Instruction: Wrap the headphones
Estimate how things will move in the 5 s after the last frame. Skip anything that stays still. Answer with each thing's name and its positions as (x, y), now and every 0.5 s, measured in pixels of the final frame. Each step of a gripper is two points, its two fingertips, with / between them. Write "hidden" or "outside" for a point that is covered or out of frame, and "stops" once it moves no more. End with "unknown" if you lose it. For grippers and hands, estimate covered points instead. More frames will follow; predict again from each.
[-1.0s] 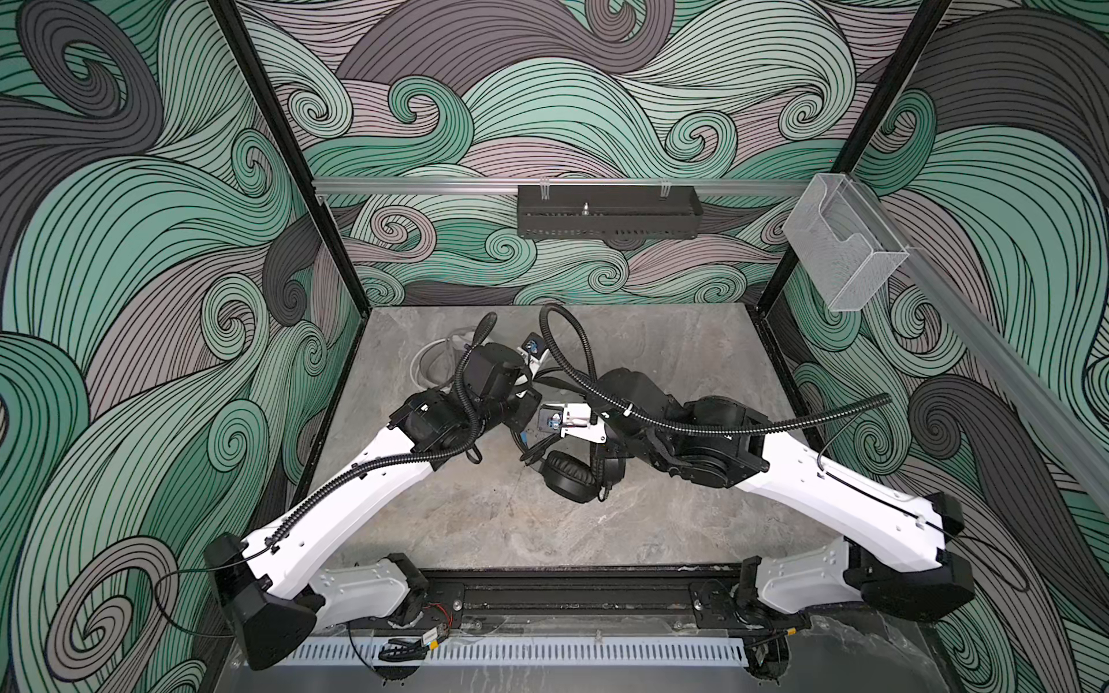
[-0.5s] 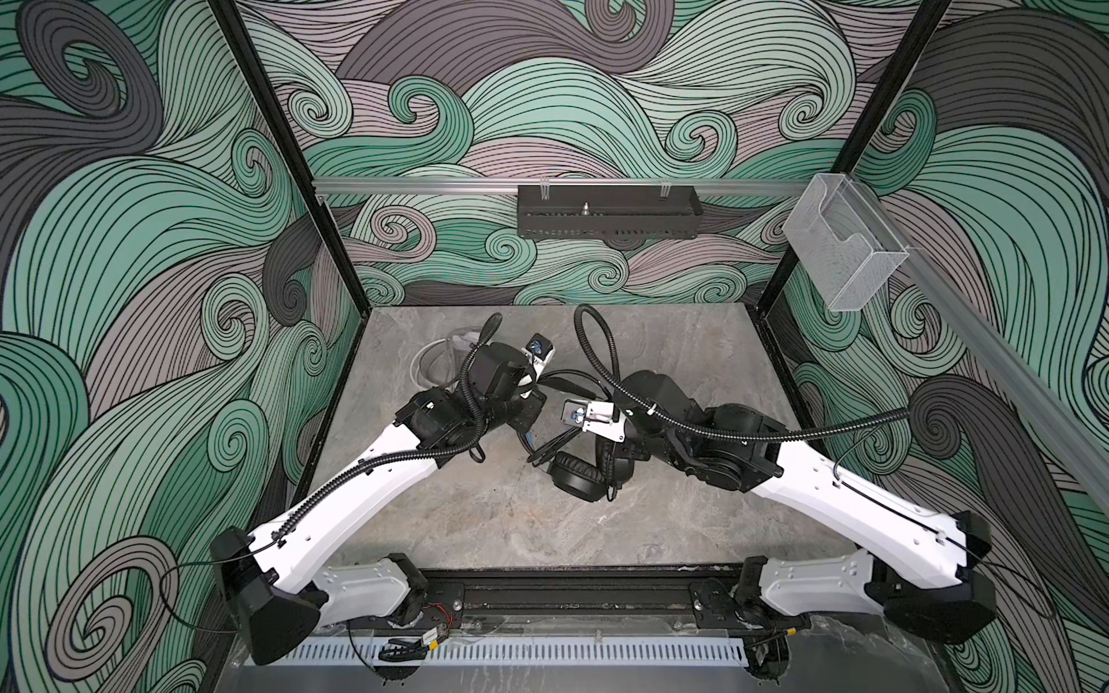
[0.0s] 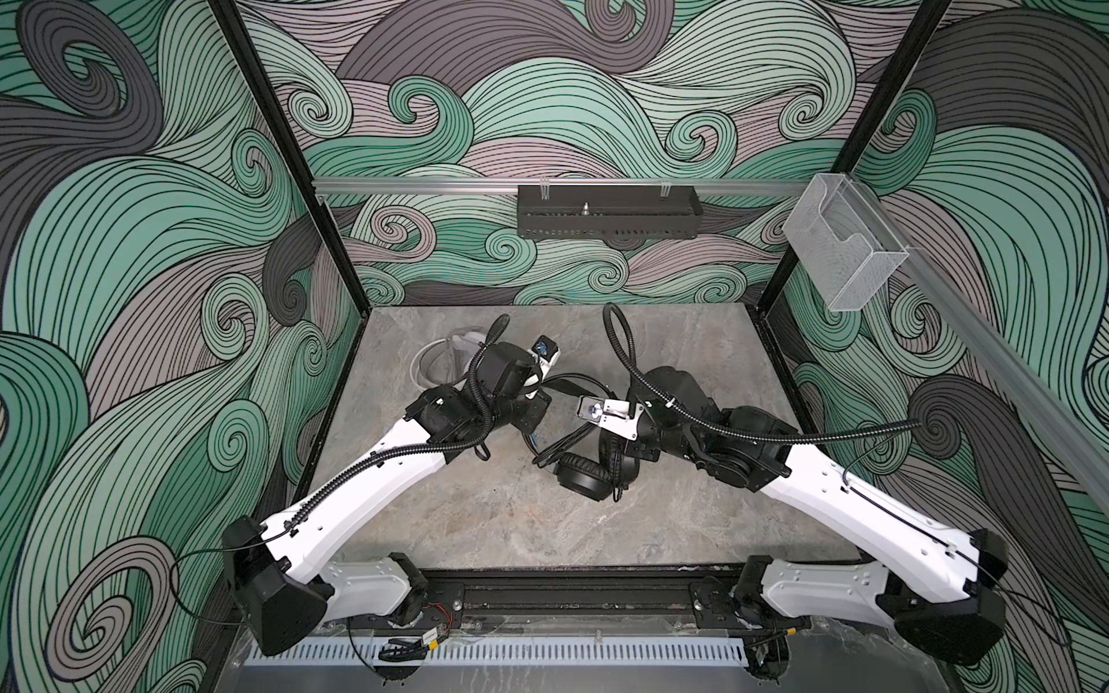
black and blue headphones: (586, 440) (591, 438) (587, 442) (582, 455) (577, 463) (577, 452) (582, 425) (586, 399) (587, 388) stops
robot's left gripper: (538, 393)/(539, 393) (541, 395)/(542, 396) (540, 400)/(541, 400) (541, 404)/(542, 405) (538, 415)/(539, 416) (534, 417)/(536, 418) (550, 381)/(551, 381) (534, 378)/(567, 378) (513, 410)/(556, 421) (414, 414)/(458, 409) (405, 381)/(447, 375)
robot's right gripper: (613, 412)/(613, 411) (615, 404)/(616, 402) (624, 399)/(624, 396) (626, 397)/(628, 392) (631, 414)/(636, 404) (656, 420)/(684, 401) (658, 419)/(701, 398) (669, 412)/(716, 398) (694, 412)/(742, 415) (692, 407)/(735, 410) (696, 402)/(738, 406)

